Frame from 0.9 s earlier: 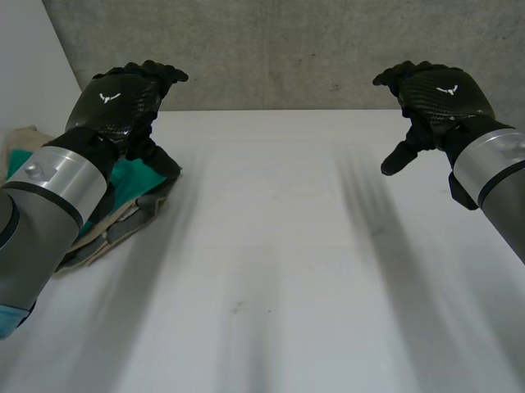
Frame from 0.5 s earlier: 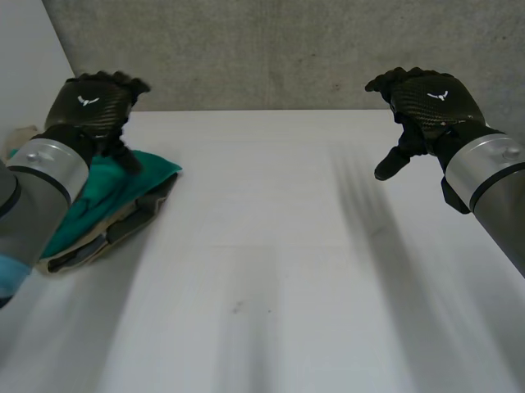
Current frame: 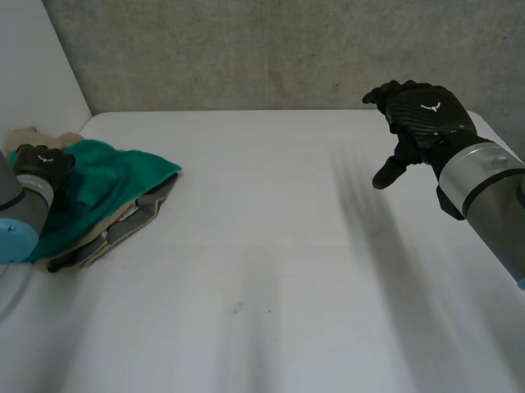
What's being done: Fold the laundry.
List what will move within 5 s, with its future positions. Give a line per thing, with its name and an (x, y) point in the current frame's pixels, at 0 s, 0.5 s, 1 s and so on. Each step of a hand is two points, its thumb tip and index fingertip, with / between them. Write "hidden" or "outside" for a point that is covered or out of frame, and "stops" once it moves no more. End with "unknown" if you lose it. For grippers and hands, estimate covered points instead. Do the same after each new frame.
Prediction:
green towel: (86, 194) (176, 216) (230, 228) (232, 229) (242, 233) (253, 242) (263, 251) (295, 250) (309, 251) (311, 247) (314, 238)
left black-gloved robot hand: (62, 205)/(73, 162) (208, 262)/(235, 193) (252, 257)/(279, 176) (153, 238)/(165, 184) (184, 231)/(196, 202) (196, 240)/(210, 209) (207, 249)/(224, 217) (204, 271)/(225, 208) (193, 286)/(210, 232) (183, 260)/(194, 228) (166, 177)/(173, 150)
right black-gloved robot hand: (377, 185)/(364, 101) (405, 158)/(398, 70) (403, 169)/(392, 85) (352, 241)/(323, 170) (360, 233)/(334, 166) (341, 233)/(319, 183) (322, 232)/(303, 201) (379, 215)/(364, 196) (425, 221)/(413, 204) (440, 218)/(430, 202) (460, 192)/(448, 176)

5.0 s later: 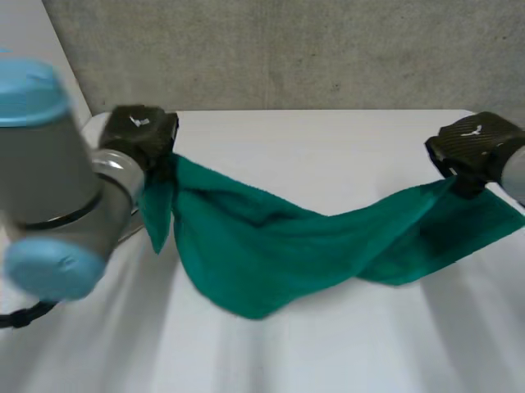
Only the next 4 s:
green towel: (314, 238) (306, 236) (299, 237) (300, 235) (319, 232) (322, 236) (307, 240) (301, 230) (294, 220)
left black-gloved robot hand: (166, 177)/(173, 150) (188, 186)/(194, 114) (220, 334)/(243, 270) (227, 306)/(242, 265) (215, 260)/(228, 229) (191, 233)/(204, 208) (167, 240)/(183, 212) (170, 256)/(189, 217) (173, 271)/(195, 223)
right black-gloved robot hand: (460, 192)/(448, 176) (421, 191)/(413, 175) (413, 213)/(403, 196) (410, 224)/(401, 205) (425, 214)/(415, 197) (443, 218)/(432, 201) (455, 236)/(441, 218) (450, 248)/(436, 229) (444, 260)/(430, 241)

